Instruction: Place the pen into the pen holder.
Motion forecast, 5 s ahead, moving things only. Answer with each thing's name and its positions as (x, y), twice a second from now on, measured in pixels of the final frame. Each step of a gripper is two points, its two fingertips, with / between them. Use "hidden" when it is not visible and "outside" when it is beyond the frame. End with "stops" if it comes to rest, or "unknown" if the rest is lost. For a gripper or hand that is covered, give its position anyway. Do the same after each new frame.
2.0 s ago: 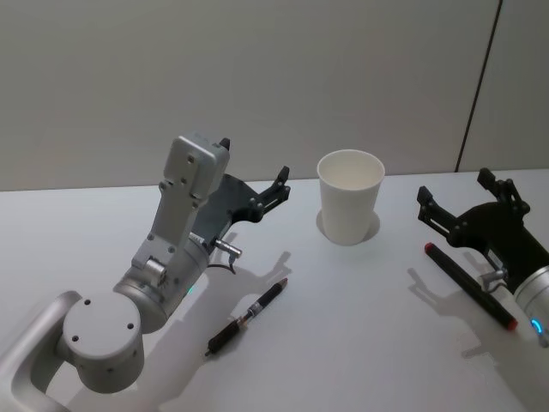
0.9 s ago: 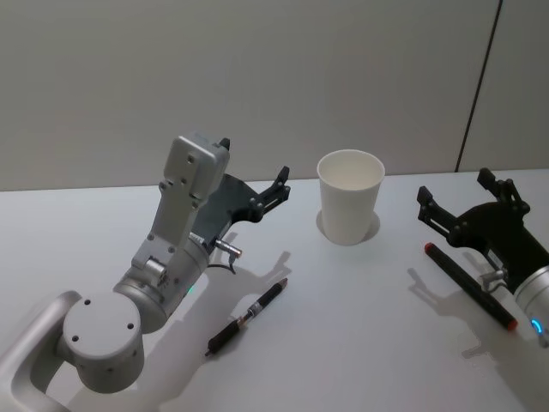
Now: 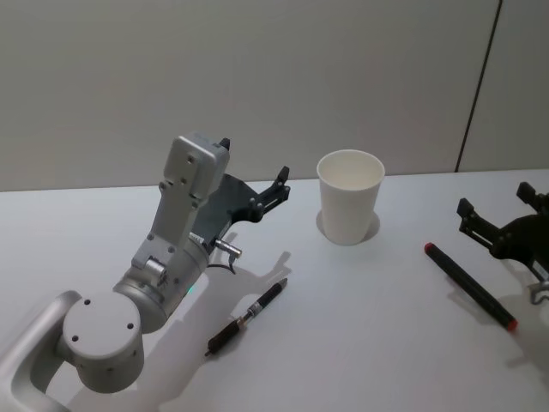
black marker with red ends: (471, 287) (471, 287) (471, 287) (471, 287) (471, 287) (471, 287) (471, 283) (471, 276) (467, 249) (456, 192) (445, 135)
robot's right gripper: (462, 203)/(520, 186) (474, 226)/(531, 211) (466, 260)/(521, 245) (450, 278)/(502, 261) (444, 283)/(495, 266) (445, 283)/(489, 268) (456, 279)/(478, 272) (463, 276)/(473, 273) (464, 243)/(473, 239) (460, 192)/(470, 189) (439, 127)/(448, 124)

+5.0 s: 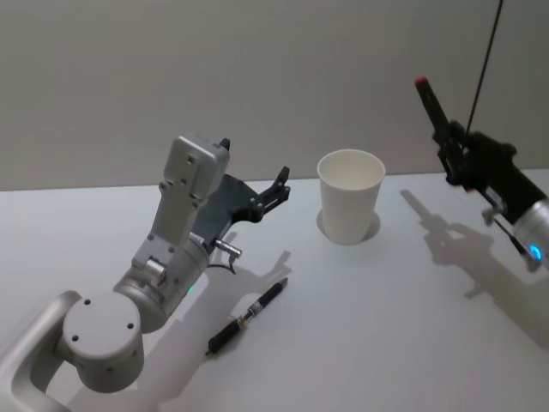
black marker with red ends: (445, 135) (407, 105) (377, 98) (356, 107) (346, 116) (341, 124) (337, 142) (333, 167) (329, 187) stops
robot's right gripper: (439, 127)/(448, 124) (401, 92)/(409, 88) (373, 93)/(380, 89) (351, 102)/(357, 97) (340, 112)/(346, 108) (337, 120)/(343, 115) (331, 127)/(344, 117) (324, 133)/(351, 113) (344, 117)/(379, 99) (360, 115)/(396, 99) (369, 131)/(408, 115)

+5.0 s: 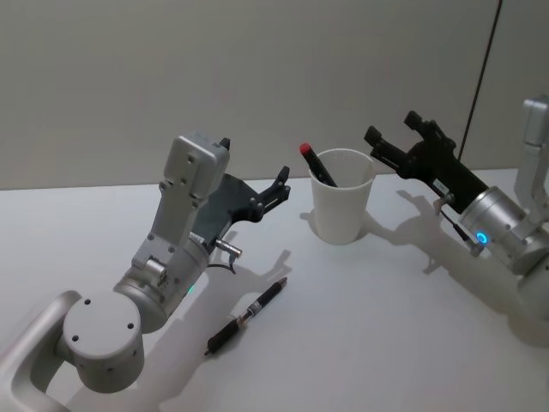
robot's left gripper: (228, 145)/(283, 173) (228, 145)/(283, 173) (228, 145)/(283, 173) (228, 145)/(283, 173) (228, 145)/(283, 173) (228, 145)/(283, 173) (230, 155)/(284, 184) (230, 189)/(282, 221) (230, 240)/(279, 275) (224, 280)/(270, 315) (216, 310)/(261, 346)
robot's right gripper: (369, 131)/(408, 115) (380, 148)/(423, 132) (391, 163)/(437, 147) (404, 177)/(455, 160) (418, 188)/(475, 170) (422, 191)/(480, 172) stops

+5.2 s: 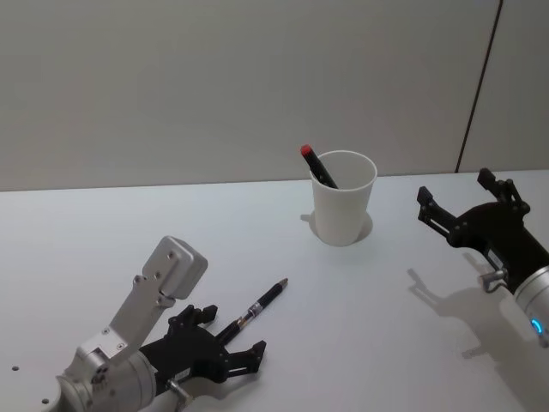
black and silver ballpoint pen: (246, 318) (246, 318) (246, 318) (246, 318) (246, 318) (246, 318) (246, 318) (246, 318) (244, 317) (242, 304) (243, 273)
robot's left gripper: (215, 315)/(260, 350) (213, 317)/(258, 352) (209, 316)/(255, 350) (208, 316)/(253, 350) (208, 317)/(251, 348) (210, 318)/(250, 347) (213, 318)/(249, 343) (217, 319)/(246, 339) (226, 326)/(235, 333) (226, 325)/(235, 330) (224, 285)/(232, 290)

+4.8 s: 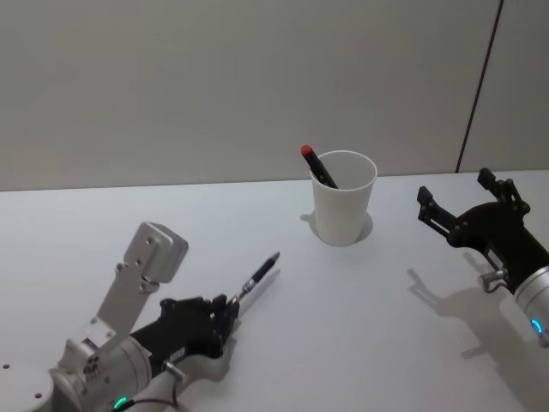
black and silver ballpoint pen: (240, 295) (246, 240) (275, 227) (307, 223) (324, 212) (333, 210) (343, 208) (347, 207) stops
robot's left gripper: (224, 306)/(233, 311) (230, 254)/(238, 260) (261, 238)/(269, 245) (290, 235)/(297, 242) (305, 218)/(312, 226) (319, 215)/(326, 222) (324, 217)/(332, 225) stops
robot's right gripper: (422, 190)/(480, 172) (422, 190)/(480, 172) (422, 190)/(480, 172) (422, 190)/(480, 172) (422, 190)/(480, 172) (422, 190)/(480, 172) (421, 191)/(480, 172) (407, 195)/(462, 174) (402, 206)/(448, 190) (399, 201)/(434, 201) (382, 180)/(407, 200)

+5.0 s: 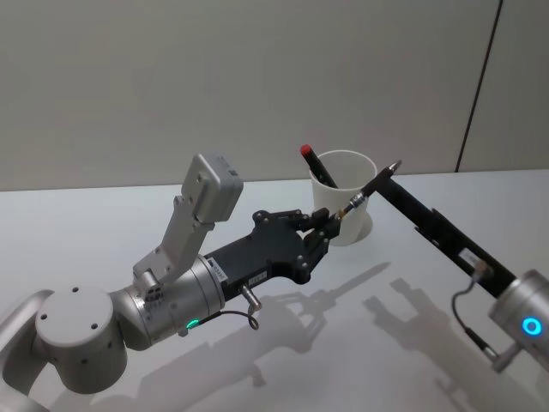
robot's left gripper: (327, 219)/(334, 226) (327, 219)/(334, 226) (327, 219)/(334, 226) (327, 219)/(334, 226) (327, 219)/(334, 226) (327, 219)/(334, 226) (327, 219)/(334, 226) (327, 219)/(334, 226) (327, 219)/(334, 226) (321, 209)/(345, 234) (312, 201)/(354, 244)
robot's right gripper: (382, 180)/(407, 200) (353, 167)/(376, 194) (343, 162)/(365, 191) (344, 156)/(367, 186) (344, 160)/(367, 188) (346, 163)/(369, 191) (348, 166)/(367, 188) (355, 173)/(362, 183) (358, 177)/(362, 181) (358, 177)/(362, 181) (365, 174)/(368, 178)

